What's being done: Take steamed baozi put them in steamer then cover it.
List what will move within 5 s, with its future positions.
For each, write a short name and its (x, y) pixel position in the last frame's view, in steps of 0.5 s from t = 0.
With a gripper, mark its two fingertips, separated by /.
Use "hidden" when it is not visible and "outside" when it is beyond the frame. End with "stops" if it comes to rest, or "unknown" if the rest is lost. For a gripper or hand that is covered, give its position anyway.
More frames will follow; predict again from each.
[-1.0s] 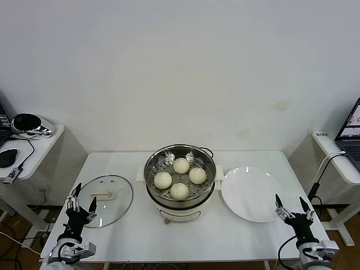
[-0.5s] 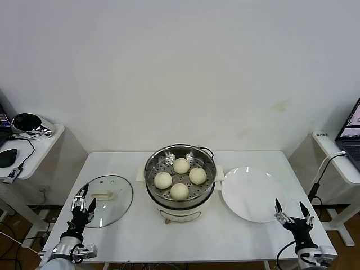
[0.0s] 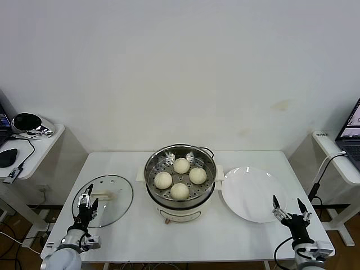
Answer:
glass lid with cream handle: (103, 201) (103, 201) (103, 201) (103, 200) (103, 199) (102, 199) (102, 198) (97, 196) (91, 192) (104, 181) (131, 173)
robot's left gripper: (92, 182)/(98, 196) (93, 180)/(99, 194) (89, 178)/(96, 192) (89, 175)/(98, 188) (91, 175)/(100, 187) (95, 178)/(99, 184) (96, 181)/(97, 182) (93, 178)/(94, 179) (77, 172)/(78, 174) (88, 161)/(89, 162) (120, 151)/(122, 152)
robot's right gripper: (297, 198)/(274, 194) (297, 199)/(275, 195) (296, 202)/(274, 198) (296, 204)/(274, 200) (296, 206)/(274, 202) (296, 207)/(274, 203) (297, 205)/(275, 201) (297, 198)/(275, 193) (297, 196)/(275, 192) (300, 199)/(277, 195) (300, 201)/(277, 197)

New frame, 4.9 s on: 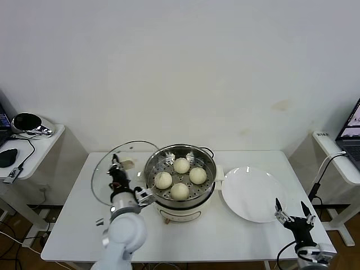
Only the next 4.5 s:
glass lid with cream handle: (127, 173) (147, 171) (166, 169) (181, 168) (180, 171) stops
robot's left gripper: (113, 153)/(115, 154) (148, 141)/(149, 142) (179, 143)/(179, 145) (177, 144)/(177, 146) (176, 151)/(176, 152) (175, 153)/(175, 155) (175, 149)/(178, 161) (159, 146)/(169, 163) (112, 173)/(135, 184) (103, 202)/(127, 209)
robot's right gripper: (301, 201)/(277, 197) (300, 202)/(276, 198) (298, 204)/(274, 200) (300, 204)/(276, 200) (305, 203)/(281, 199) (305, 203)/(281, 199) (304, 203)/(280, 199) (302, 204)/(278, 201) (285, 203)/(262, 202) (276, 210)/(253, 209)

